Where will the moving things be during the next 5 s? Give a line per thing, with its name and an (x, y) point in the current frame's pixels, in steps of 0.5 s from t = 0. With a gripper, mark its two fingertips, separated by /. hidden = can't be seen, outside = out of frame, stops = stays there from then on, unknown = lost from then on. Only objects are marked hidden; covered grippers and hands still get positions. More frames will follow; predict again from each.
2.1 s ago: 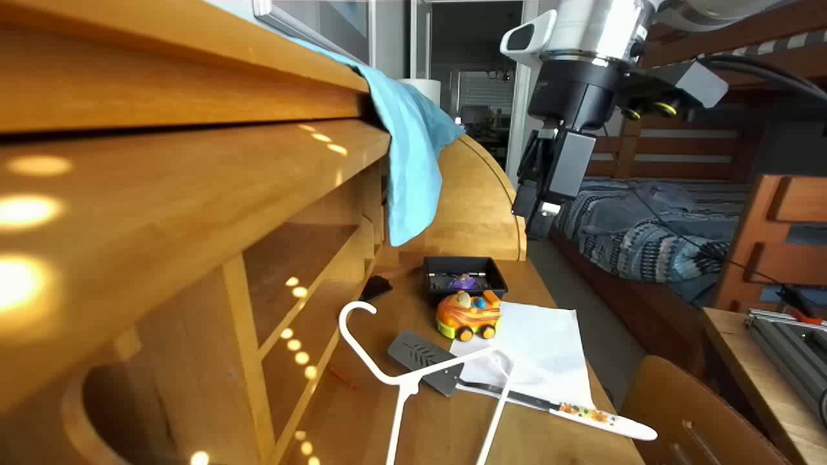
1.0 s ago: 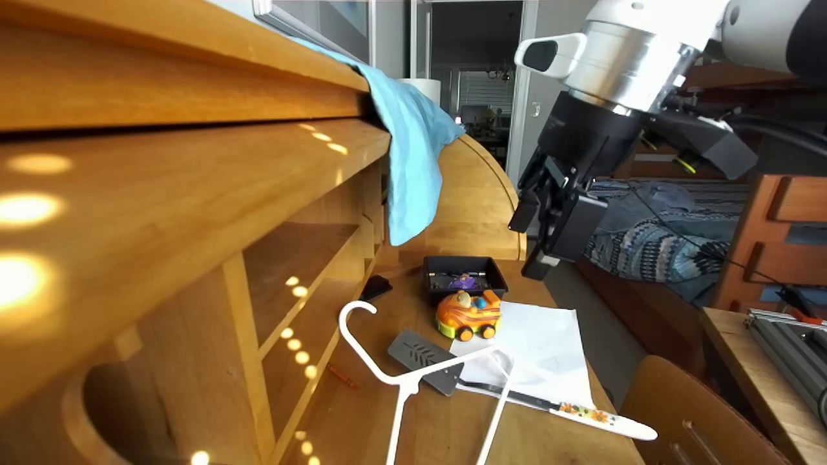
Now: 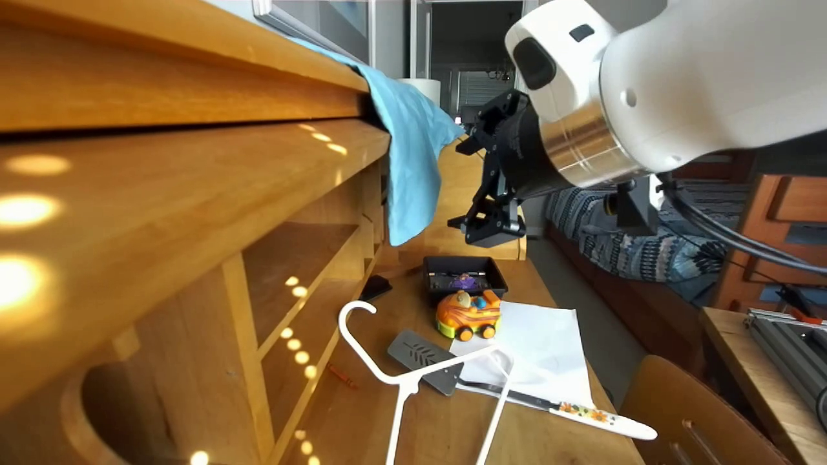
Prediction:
light blue cloth: (403, 132) (402, 132) (400, 131) (401, 131) (403, 130) (403, 127) (404, 124) (406, 118) (408, 112) (412, 108) (420, 75)
gripper: (459, 154)/(451, 222) (425, 230)/(417, 299) (411, 223)/(395, 297) (413, 204)/(387, 280) (413, 186)/(383, 252) (400, 199)/(387, 226) (415, 211)/(414, 213) (469, 177)/(468, 179) (462, 157)/(461, 158) (447, 93)/(446, 94) (468, 18)/(467, 19)

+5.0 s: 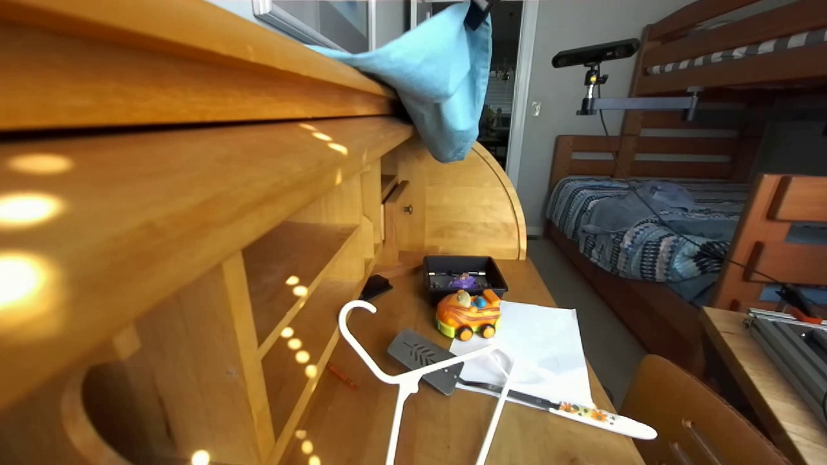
light blue cloth: (420, 75) (410, 59) (402, 47) (395, 44) (384, 44) (368, 44) (357, 47) (351, 50) (346, 54) stops
gripper: (468, 18)/(467, 19) (460, 4)/(459, 4) outside outside outside outside outside outside outside outside outside

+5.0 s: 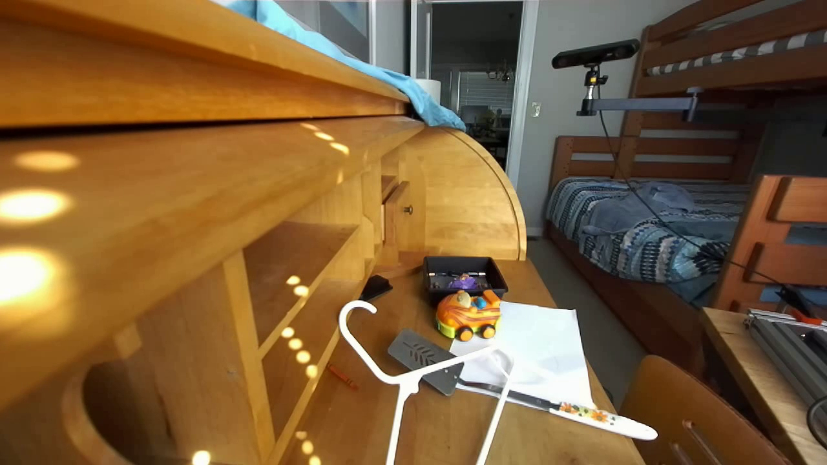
gripper: outside outside outside outside (472, 53)/(428, 48) (502, 84)/(462, 78) (495, 80)/(459, 66) (508, 105)/(477, 89) (495, 117)/(463, 102) (478, 123)/(445, 109) (465, 118)/(433, 101)

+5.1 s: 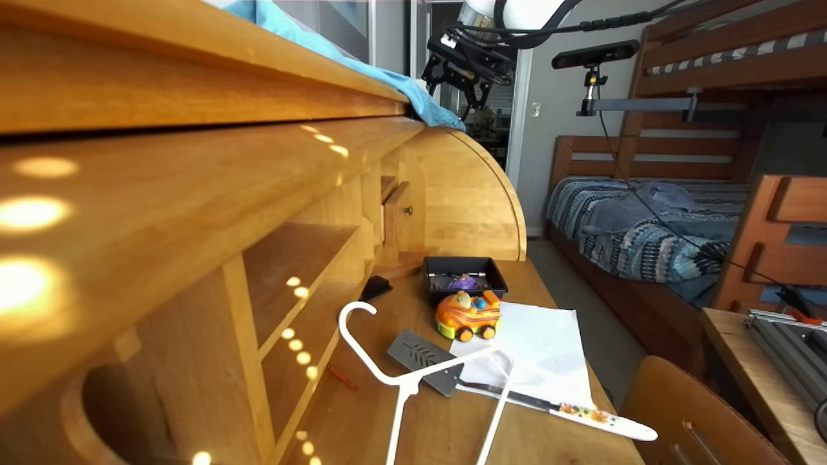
gripper: (462, 117)/(430, 100) (447, 117)/(415, 94) (451, 121)/(419, 96) (456, 117)/(428, 92) (473, 131)/(450, 104) (481, 135)/(461, 107) (483, 133)/(463, 105) (464, 153)/(442, 127) (455, 148)/(446, 135) (452, 137)/(451, 136) (451, 89)/(450, 89)

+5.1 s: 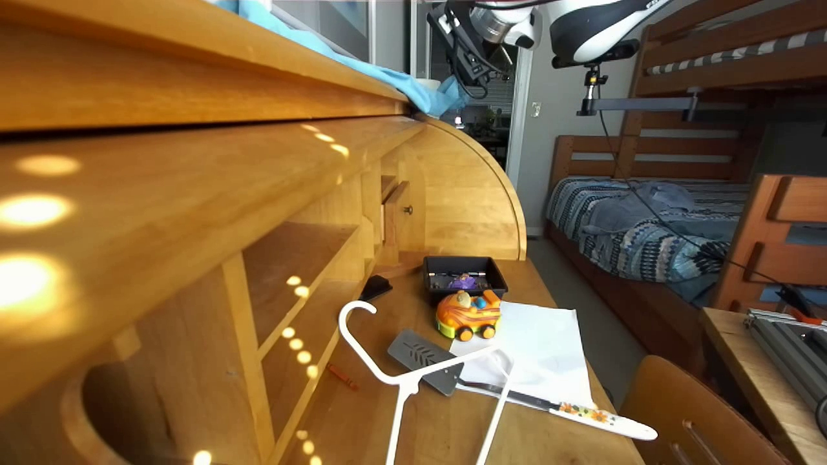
gripper: (450, 84)/(449, 83) (445, 77)/(444, 76) (459, 39)/(458, 38) (461, 19)/(460, 18) (459, 7)/(458, 7) outside (401, 2)/(400, 1) (396, 4)/(395, 3) (369, 10)/(368, 9) (347, 24)/(346, 23) (343, 39)/(342, 39)

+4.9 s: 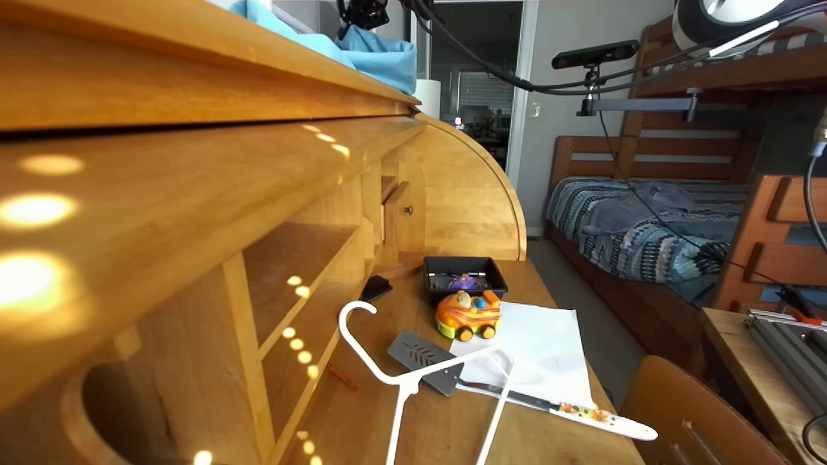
gripper: (343, 38)/(342, 37) (348, 42)/(336, 35) outside outside outside outside outside outside (409, 5)/outside (419, 32)/(372, 24) (420, 62)/(381, 59)

